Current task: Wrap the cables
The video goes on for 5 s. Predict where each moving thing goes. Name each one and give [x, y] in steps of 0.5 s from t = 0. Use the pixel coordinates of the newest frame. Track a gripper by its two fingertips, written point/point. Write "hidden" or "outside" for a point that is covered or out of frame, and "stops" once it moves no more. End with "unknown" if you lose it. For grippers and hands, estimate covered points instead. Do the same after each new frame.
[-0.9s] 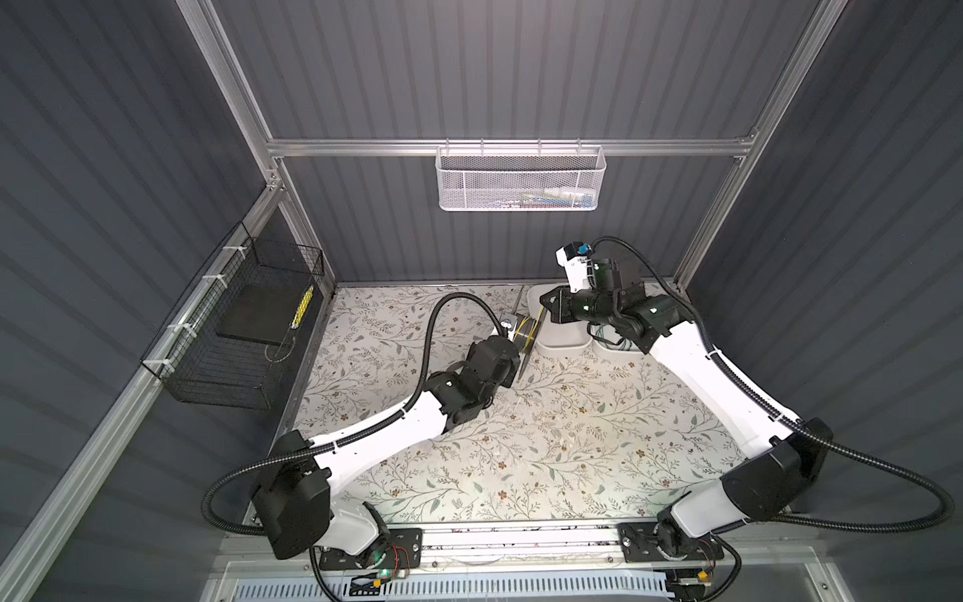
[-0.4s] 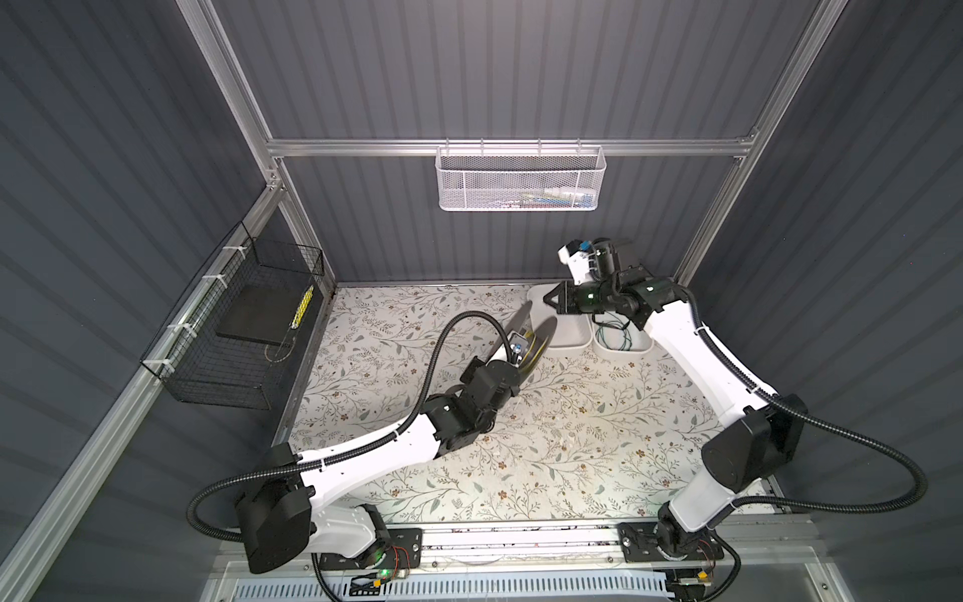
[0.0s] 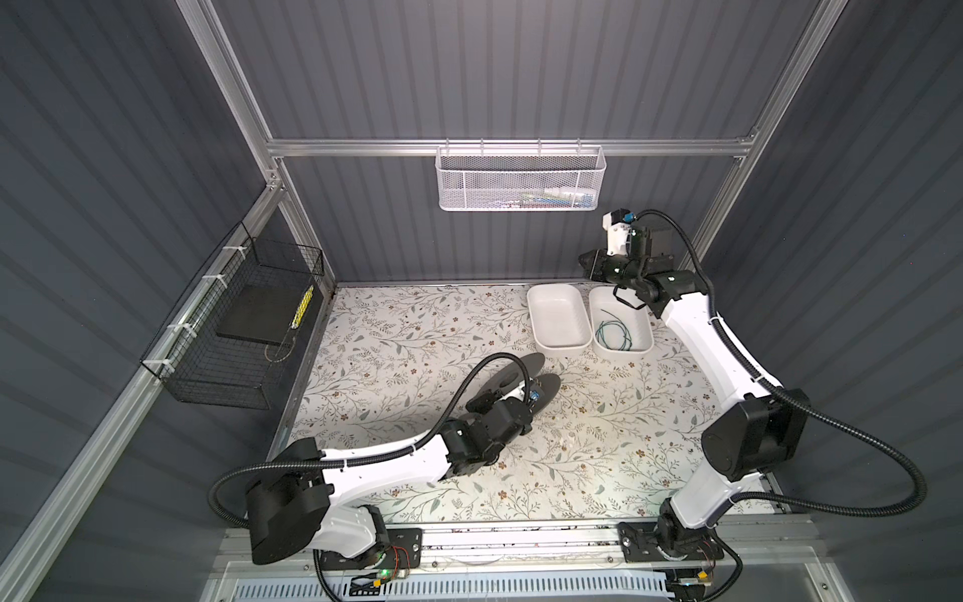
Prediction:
dark grey cable spool: [516, 391] [527, 387] [537, 402] stops
robot's left gripper: [499, 391]/[500, 393] [514, 386]/[515, 387] [525, 406]/[527, 417] [514, 385]/[528, 424] [476, 374]/[508, 410] [412, 361]/[452, 372] [380, 376]/[417, 378] [377, 362]/[412, 361] stops
robot's right gripper: [579, 258]/[579, 258] [593, 322]/[605, 324] [603, 377]/[626, 382] [607, 381]/[638, 388] [620, 367]/[650, 374] [614, 365]/[649, 364] [621, 367]/[660, 364] [633, 346]/[670, 350] stops

